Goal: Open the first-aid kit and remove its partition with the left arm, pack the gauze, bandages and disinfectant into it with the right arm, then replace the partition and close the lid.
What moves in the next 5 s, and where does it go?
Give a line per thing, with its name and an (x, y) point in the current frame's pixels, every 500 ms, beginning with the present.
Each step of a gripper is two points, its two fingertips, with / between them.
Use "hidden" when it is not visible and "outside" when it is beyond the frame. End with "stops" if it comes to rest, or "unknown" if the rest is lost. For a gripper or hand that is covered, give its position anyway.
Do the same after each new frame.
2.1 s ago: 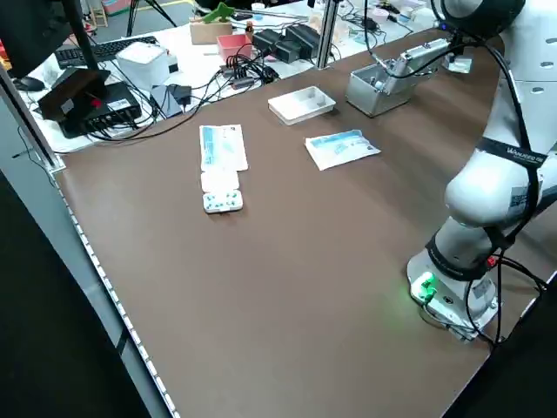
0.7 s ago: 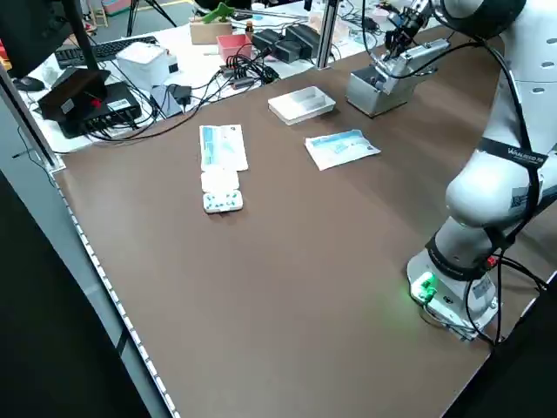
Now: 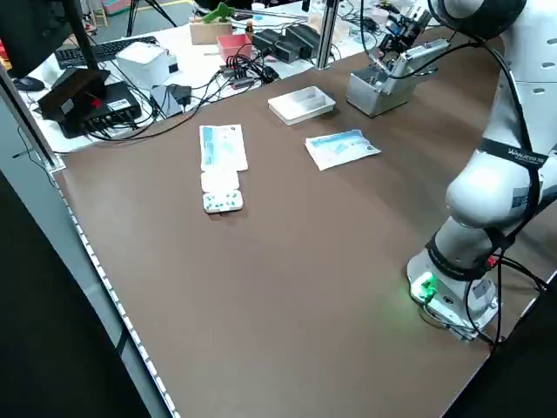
right gripper: (379, 56)/(394, 61) outside outside outside outside outside outside outside outside outside (490, 46)/(497, 42)

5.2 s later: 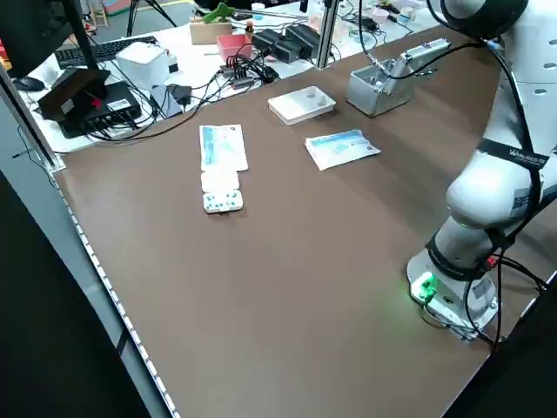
blue and white disinfectant bottle: (493, 44) (458, 40) (423, 35) (401, 49) (388, 63) (386, 68) hidden hidden hidden hidden hidden
left gripper: (303, 11)/(327, 6) (300, 12)/(325, 7) (298, 12)/(323, 7) (298, 13)/(323, 8) (298, 13)/(324, 8) (298, 16)/(324, 11) (298, 23)/(323, 18) (297, 44)/(321, 38) (294, 79)/(316, 74) (290, 100)/(310, 93) (289, 104)/(307, 97)
right gripper: (490, 46)/(497, 42) (457, 39)/(462, 38) (423, 31)/(428, 34) (401, 46)/(405, 49) (389, 56)/(395, 60) (387, 58)/(394, 62) (387, 57)/(395, 61) (387, 57)/(396, 60) outside outside outside

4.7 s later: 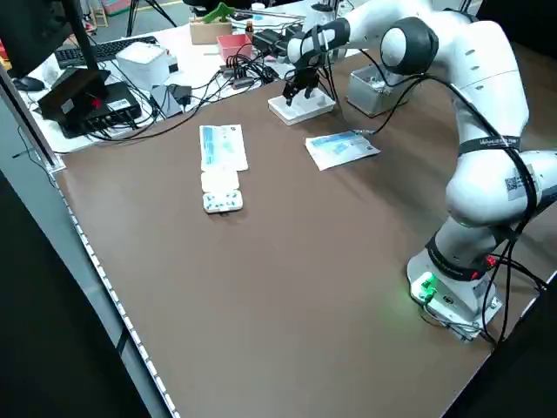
white plastic partition tray: (301, 105) (301, 105) (301, 105) (301, 105) (301, 105) (301, 105) (299, 94) (297, 76) (317, 62) (349, 50) (368, 50)
left gripper: (288, 105)/(307, 98) (289, 104)/(307, 97) (290, 107)/(307, 101) (290, 111)/(307, 105) (292, 114)/(306, 109) (295, 113)/(301, 111) (295, 101)/(299, 100) (294, 83)/(298, 82) (316, 69)/(319, 67) (348, 57)/(351, 56) (366, 56)/(369, 55)

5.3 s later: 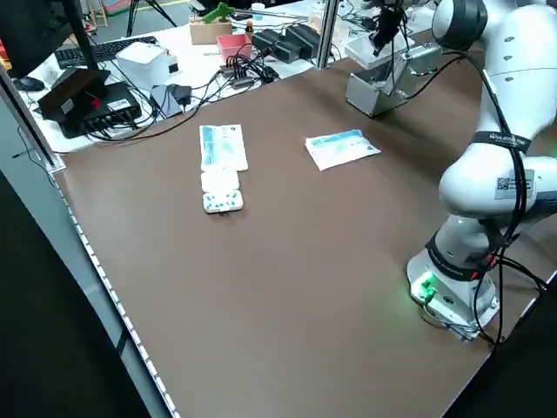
white plastic partition tray: (379, 50) (382, 54) (383, 57) (384, 61) (383, 65) (383, 69) stops
left gripper: (375, 56)/(379, 54) (379, 60)/(382, 58) (381, 64)/(384, 62) (382, 67)/(385, 65) (382, 72)/(386, 70) (382, 76)/(386, 75) stops

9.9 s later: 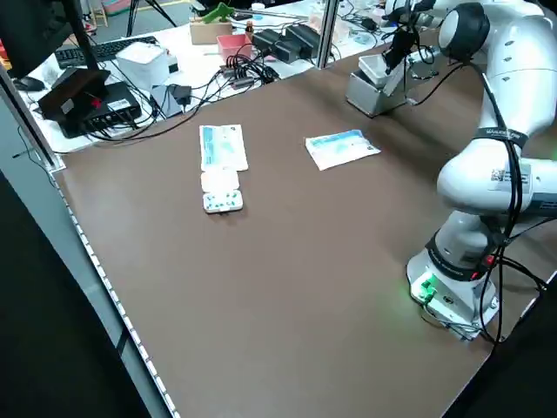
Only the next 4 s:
white plastic partition tray: (386, 69) (386, 69) (386, 70) (386, 70) (385, 71) (385, 72) (384, 74) (383, 77) (381, 80)
left gripper: (386, 74)/(390, 72) (387, 76)/(390, 74) (387, 77)/(391, 75) (387, 77)/(390, 76) (386, 78)/(389, 76) (384, 80)/(388, 78) (383, 81)/(387, 79) (382, 83)/(385, 82) (380, 86)/(384, 84)

